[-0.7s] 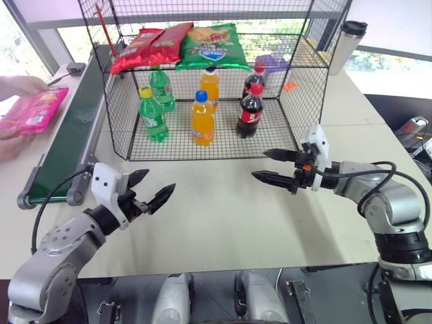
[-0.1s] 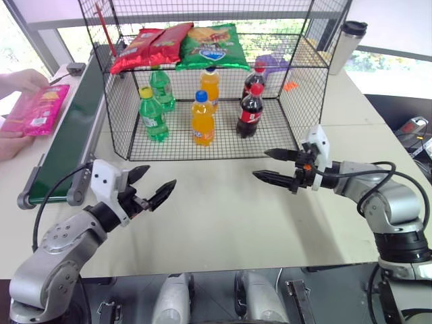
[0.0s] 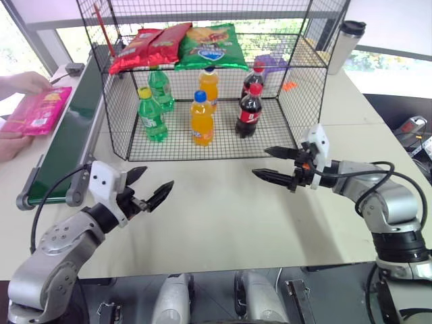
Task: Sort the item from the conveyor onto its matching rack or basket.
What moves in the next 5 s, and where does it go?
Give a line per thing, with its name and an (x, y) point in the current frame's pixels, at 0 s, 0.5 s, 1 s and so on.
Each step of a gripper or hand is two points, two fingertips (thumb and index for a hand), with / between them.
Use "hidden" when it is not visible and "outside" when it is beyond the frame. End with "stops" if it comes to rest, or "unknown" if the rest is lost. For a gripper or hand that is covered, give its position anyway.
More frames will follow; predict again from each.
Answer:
pink chip bag: (38, 111) (43, 90) (57, 69) (98, 63) (88, 84) (76, 106) (63, 132) (50, 164) (38, 185) (26, 173) (5, 119)
left gripper: (147, 167)/(174, 181) (140, 171)/(167, 184) (134, 174)/(162, 187) (136, 175)/(163, 188) (114, 163)/(146, 180) (50, 176)/(81, 192) (1, 199)/(32, 217) (8, 201)/(40, 223) (17, 202)/(38, 216) (21, 204)/(26, 209) outside
right gripper: (264, 150)/(252, 171) (262, 148)/(250, 169) (261, 146)/(248, 167) (259, 146)/(246, 167) (258, 144)/(247, 165) (239, 143)/(233, 168) (221, 144)/(218, 173) (222, 144)/(218, 173) (223, 143)/(219, 172) (223, 141)/(218, 169) (218, 132)/(213, 157)
hand on the left: (23, 134)/(34, 137) (27, 110)/(35, 119) (44, 86)/(48, 99) (90, 69)/(97, 75) outside outside outside outside outside outside outside
hand on the right: (42, 91)/(53, 88) (42, 74)/(52, 69) (52, 56)/(61, 50) (68, 41)/(75, 34) outside outside outside outside outside outside outside

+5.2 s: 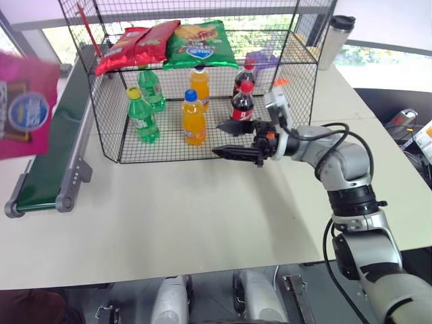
pink chip bag: (12, 105) (62, 68) (91, 68) (172, 51) (253, 33) (302, 19) (267, 37) (278, 36) (284, 26) (270, 42) (268, 43)
left gripper: outside outside (42, 11)/(45, 5) (79, 39)/(85, 39) (117, 67)/(125, 73) (150, 87)/(163, 97) (161, 107)/(176, 116) (161, 113)/(175, 121) (165, 112)/(180, 121) stops
right gripper: (216, 126)/(211, 151) (193, 101)/(182, 121) (181, 82)/(173, 103) (233, 63)/(229, 75) (285, 44)/(285, 47) (315, 30)/(317, 25) (281, 43)/(284, 36) (282, 47)/(286, 42) (301, 37)/(306, 31) (276, 53)/(280, 43) (279, 51)/(284, 21)

